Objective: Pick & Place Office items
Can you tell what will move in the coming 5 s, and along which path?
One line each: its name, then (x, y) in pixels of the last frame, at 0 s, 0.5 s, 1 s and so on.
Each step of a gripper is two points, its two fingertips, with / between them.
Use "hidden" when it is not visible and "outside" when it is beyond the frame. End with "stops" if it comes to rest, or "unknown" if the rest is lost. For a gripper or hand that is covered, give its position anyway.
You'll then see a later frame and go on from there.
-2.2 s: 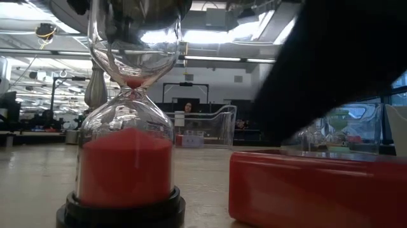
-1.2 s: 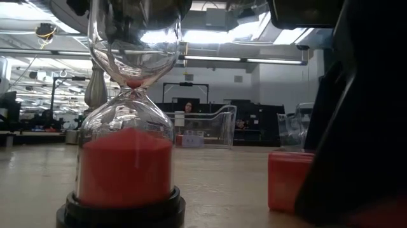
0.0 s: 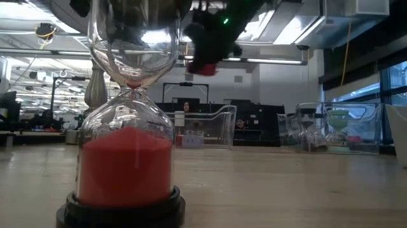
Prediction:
red rectangular box: (202, 68) (203, 90) (203, 102) (202, 112) (201, 118) (198, 118) (194, 117) (195, 117) (195, 117) (196, 118) (204, 137)
robot's left gripper: (144, 45)/(143, 36) (147, 44)/(148, 37) (149, 38)/(153, 35) stops
robot's right gripper: (192, 72)/(202, 72) (191, 92)/(200, 94) (194, 95)/(203, 98) (191, 118)/(201, 119) (190, 119)/(199, 120) (187, 121)/(193, 120) (185, 119)/(188, 115) (185, 117)/(191, 115) (187, 120)/(193, 118) stops

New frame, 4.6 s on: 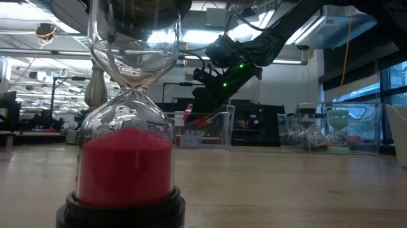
red rectangular box: (196, 118) (206, 142) stops
hourglass with red sand: (130, 104) (130, 104) (130, 104) (130, 104) (130, 104) (130, 104) (130, 104) (145, 93) (183, 65) (221, 37) (301, 42)
robot's left gripper: (149, 39)/(153, 36) (149, 39)/(153, 36) (154, 41)/(155, 35) (170, 37)/(165, 21) (152, 18)/outside (144, 19)/outside (143, 21)/outside (143, 23)/outside (143, 23)/outside (143, 24)/outside (142, 25)/(132, 1)
robot's right gripper: (188, 120)/(194, 119) (186, 119)/(194, 117) (212, 75)/(219, 78) (249, 19)/(250, 37) outside outside/(155, 10) outside/(129, 63) outside/(121, 54) outside/(117, 36) outside/(213, 19) (288, 23)/(297, 27)

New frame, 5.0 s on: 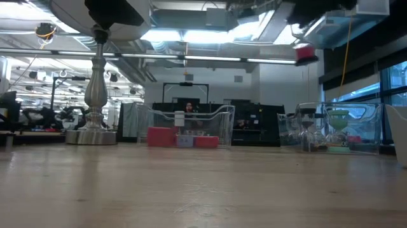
hourglass with red sand: (301, 42) (338, 96) (336, 112) (335, 122) (336, 128) stops
robot's left gripper: (142, 25)/(132, 1) (147, 28)/(142, 9) (149, 29)/(146, 12) (150, 28)/(148, 14) (150, 28)/(148, 14) (154, 15)/outside outside outside outside outside (86, 6)/outside
robot's right gripper: (288, 23)/(297, 27) (326, 79)/(337, 82) (325, 105)/(335, 108) (324, 105)/(334, 107) (323, 105)/(334, 108) (320, 90)/(333, 95) (306, 31)/(318, 47) (322, 33)/(325, 54) (320, 29)/(315, 53) (343, 24)/(319, 60) (381, 1)/(335, 41)

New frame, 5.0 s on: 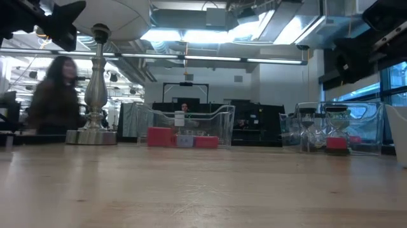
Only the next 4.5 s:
robot's left gripper: (86, 6)/outside (106, 28)/(95, 11) (113, 41)/(112, 36) (102, 57)/(111, 57) stops
robot's right gripper: (381, 1)/(335, 41) (344, 30)/(317, 58) (303, 67)/(310, 79) (316, 78)/(334, 83) stops

